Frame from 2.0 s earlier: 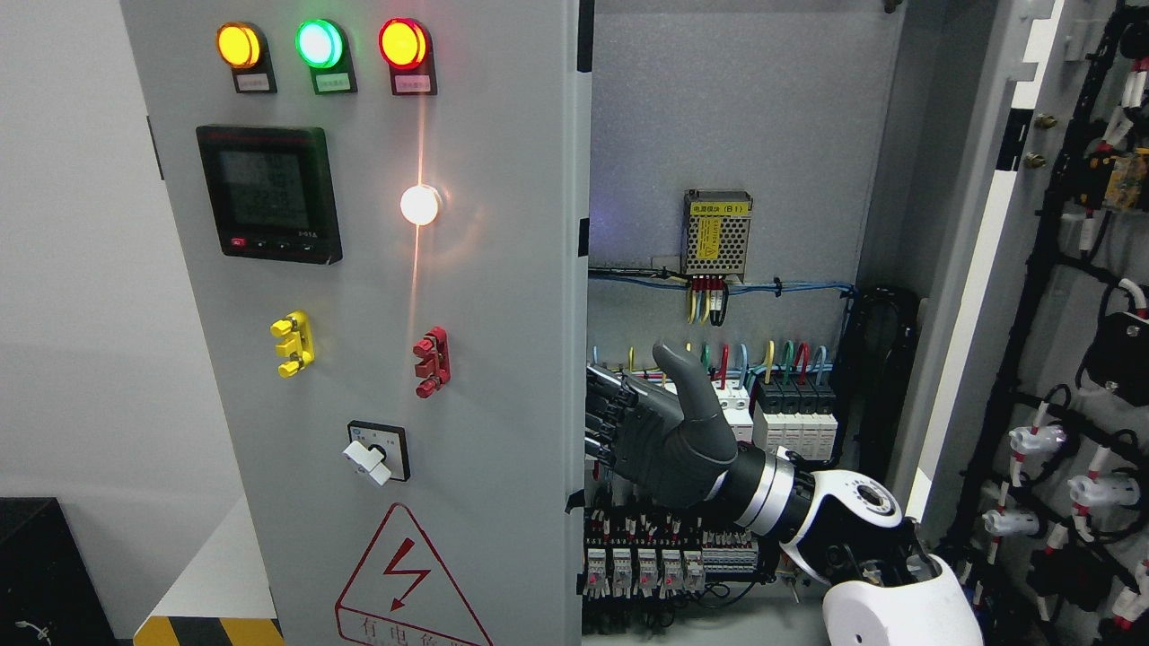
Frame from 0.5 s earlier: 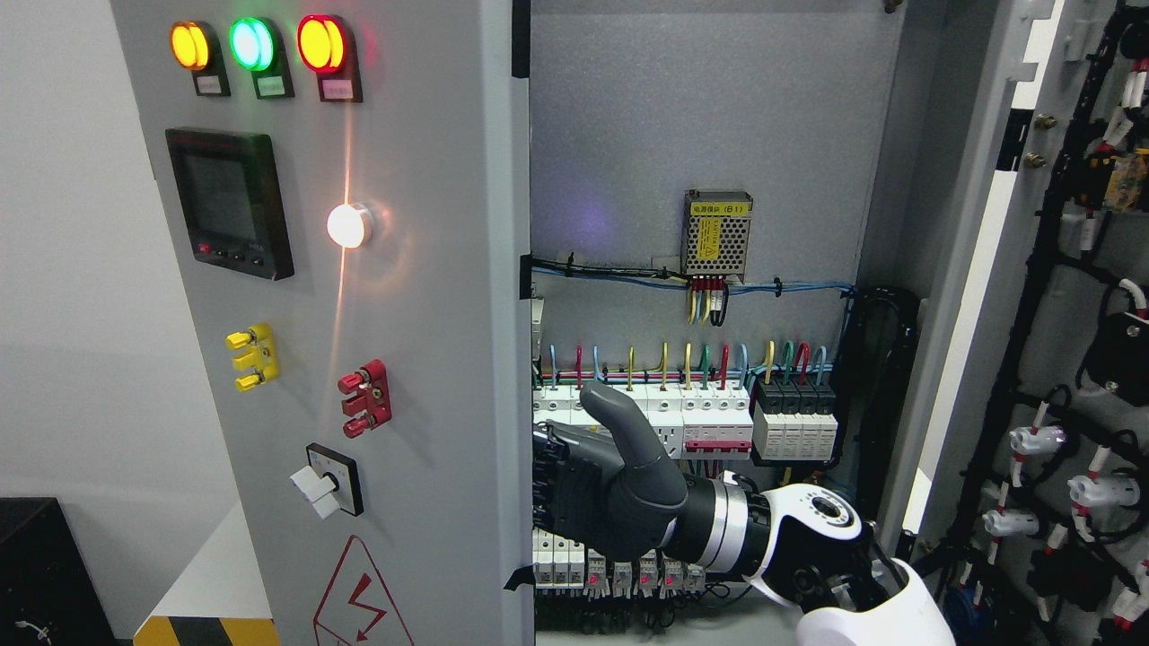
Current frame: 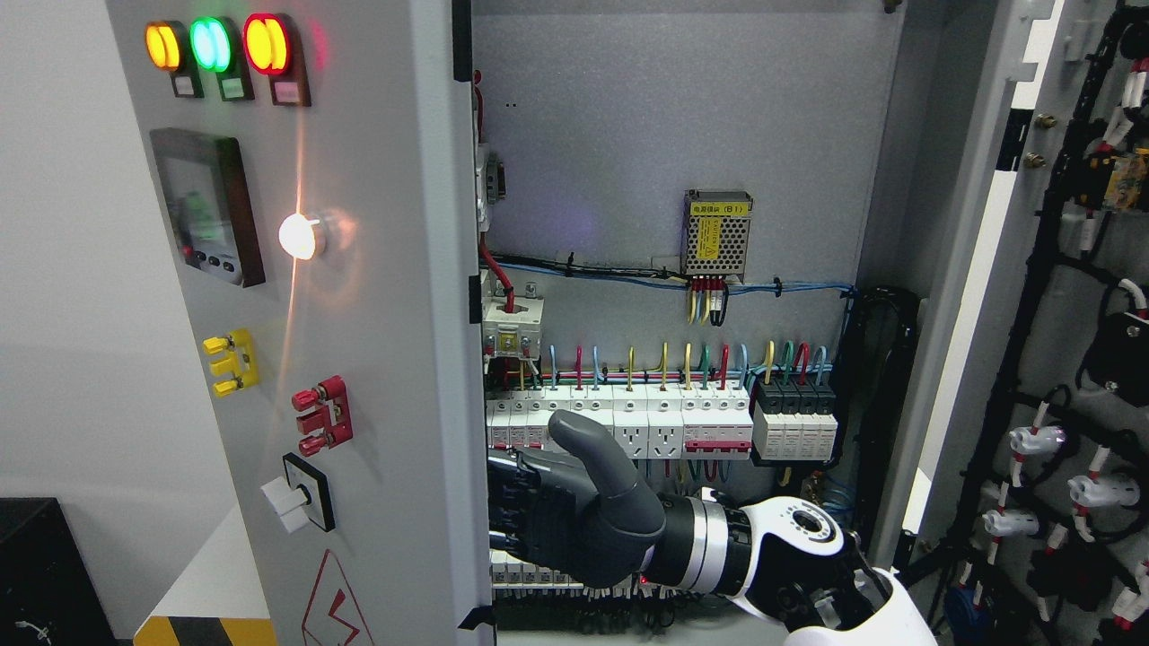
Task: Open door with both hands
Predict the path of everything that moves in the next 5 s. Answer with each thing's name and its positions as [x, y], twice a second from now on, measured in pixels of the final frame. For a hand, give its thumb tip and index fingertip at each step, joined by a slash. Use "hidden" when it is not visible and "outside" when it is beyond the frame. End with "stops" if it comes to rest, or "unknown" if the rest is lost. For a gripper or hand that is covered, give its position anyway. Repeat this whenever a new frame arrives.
grey cabinet door with indicator lights and meter: [328, 309] [293, 309] [244, 309] [178, 312] [137, 312] [114, 315] [108, 326] stops
right robot hand: [553, 418]/[449, 456] [512, 454]/[390, 484] [463, 486]/[316, 529] [409, 535]/[239, 591] [369, 568]/[199, 634] [330, 588]/[171, 644] [289, 597]/[147, 644] [264, 609]/[138, 644] [305, 601]/[172, 644] [425, 530]/[298, 559] [567, 489]/[458, 473]

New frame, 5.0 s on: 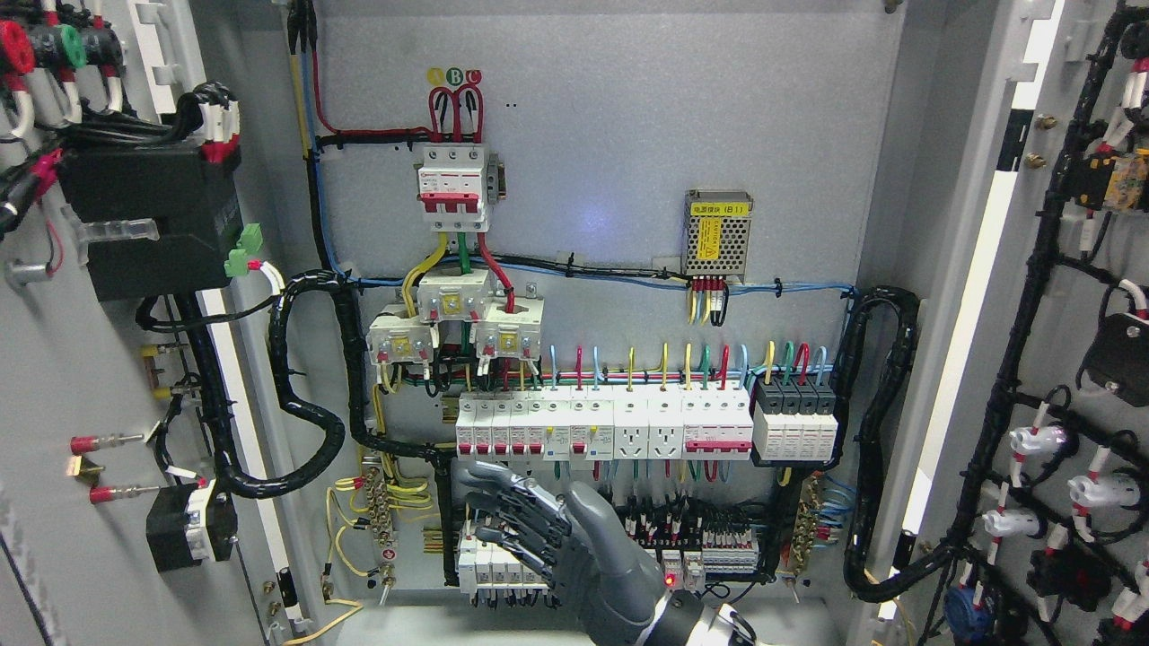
right robot hand: [569, 488]/[461, 472] [668, 526]/[547, 484] [716, 560]/[587, 511] [759, 588]/[634, 547] [801, 617]/[681, 583] [843, 644]/[728, 619] outside [970, 644]/[867, 614] [1040, 635]/[943, 580] [1085, 624]/[985, 565] [1123, 612]/[1028, 556]

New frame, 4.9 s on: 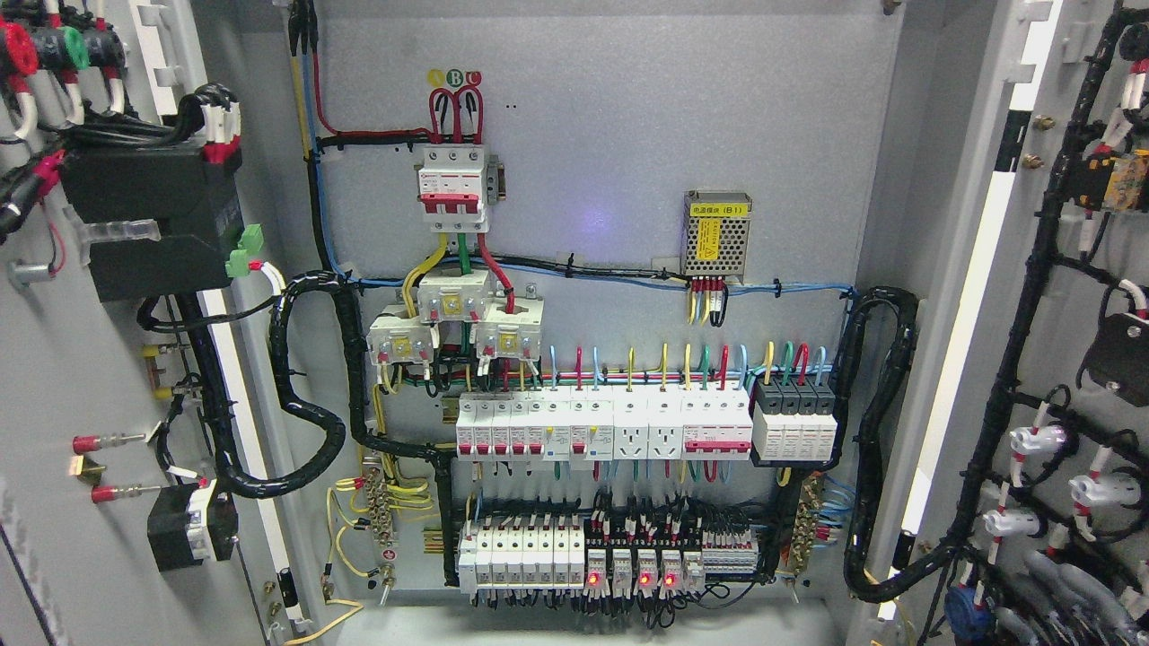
grey cabinet door with indicator lights and meter: [106, 330] [104, 334] [99, 343] [96, 347] [94, 352] [91, 356] [88, 361] stops
right robot hand: [1120, 614]/[1025, 556] [1138, 603]/[1043, 553] [1147, 614]/[1065, 562] outside outside outside outside outside outside outside outside

